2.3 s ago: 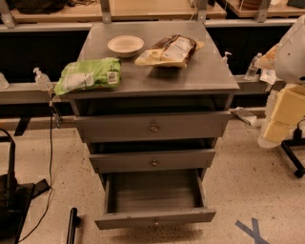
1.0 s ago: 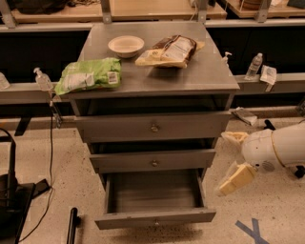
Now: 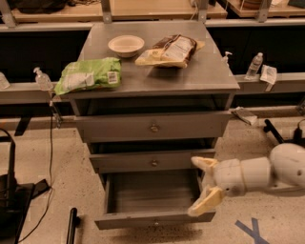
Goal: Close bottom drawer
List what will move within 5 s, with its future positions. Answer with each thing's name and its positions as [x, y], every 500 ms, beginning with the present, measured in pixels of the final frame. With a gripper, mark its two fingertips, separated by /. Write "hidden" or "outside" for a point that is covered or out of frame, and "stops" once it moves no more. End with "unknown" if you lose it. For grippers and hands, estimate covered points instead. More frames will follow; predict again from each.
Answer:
white gripper with yellow fingers: [193, 160]/[190, 213] [175, 180]/[176, 232] [169, 191]/[169, 239] [175, 190]/[173, 238] [183, 186]/[179, 234] [183, 186]/[178, 234] [181, 186]/[178, 234] [180, 188]/[178, 235] [180, 188]/[180, 234] [179, 188]/[177, 231] [178, 187]/[175, 229]

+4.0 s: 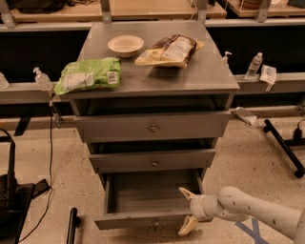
white gripper with yellow fingers: [180, 188]/[180, 234] [179, 188]/[177, 231] [178, 187]/[175, 229] [177, 187]/[173, 227] [178, 185]/[173, 223] [179, 181]/[173, 219] [179, 177]/[173, 215] [178, 176]/[171, 213] [178, 179]/[171, 218] [177, 183]/[172, 224] [174, 186]/[170, 226]

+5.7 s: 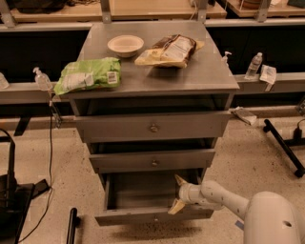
white gripper with yellow fingers: [175, 175]/[169, 213] [175, 171]/[168, 208] [175, 170]/[168, 206] [177, 182]/[171, 221] [178, 185]/[173, 226] [177, 179]/[171, 218] [176, 174]/[169, 210] [175, 172]/[168, 206] stops

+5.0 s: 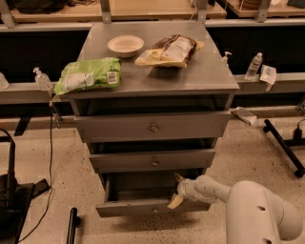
white gripper with yellow fingers: [175, 173]/[169, 207] [175, 173]/[169, 206] [176, 172]/[168, 205] [176, 172]/[169, 206] [177, 173]/[171, 212] [177, 172]/[170, 210] [177, 176]/[171, 209] [175, 194]/[173, 207] [174, 204]/[174, 207] [172, 206]/[172, 209] [170, 211]/[170, 213]

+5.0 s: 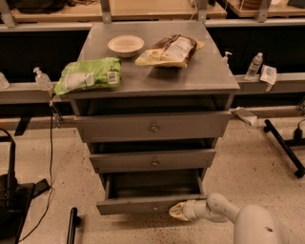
gray wooden drawer with knob: [154, 190] [154, 190] [153, 189] [153, 186] [153, 186] [153, 185] stops
white gripper with yellow fingers: [170, 211]/[170, 213] [169, 211]/[169, 213] [168, 209]/[168, 211] [168, 205]/[168, 207] [167, 203]/[167, 204] [167, 201]/[167, 203] [168, 200]/[168, 202] [167, 199]/[167, 201] [166, 198]/[166, 200] [165, 199]/[165, 201] [162, 201]/[162, 203]

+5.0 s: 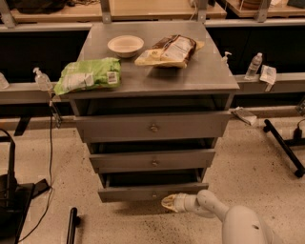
white gripper with yellow fingers: [162, 201]/[162, 203] [161, 201]/[161, 203] [161, 196]/[161, 199] [161, 193]/[161, 195] [163, 190]/[163, 192] [163, 186]/[163, 188] stops

